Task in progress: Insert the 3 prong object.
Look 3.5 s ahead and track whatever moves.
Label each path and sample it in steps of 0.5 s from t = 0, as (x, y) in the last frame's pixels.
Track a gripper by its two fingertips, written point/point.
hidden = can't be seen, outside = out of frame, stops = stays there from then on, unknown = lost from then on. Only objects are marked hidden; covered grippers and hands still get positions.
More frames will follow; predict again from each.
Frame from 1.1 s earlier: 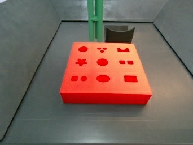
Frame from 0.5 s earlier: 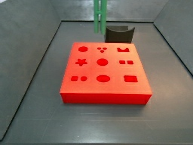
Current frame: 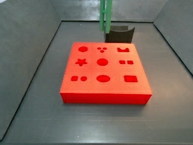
green three-prong peg: (106, 2) (104, 7) (106, 12) (107, 18) (106, 23) (104, 25) (102, 29) (102, 31)
gripper: outside outside (113, 3)/outside (113, 10)/(104, 6) (111, 13)/(102, 9) (110, 16)/(101, 12) (106, 19)/(98, 15) (106, 26)/(98, 22)

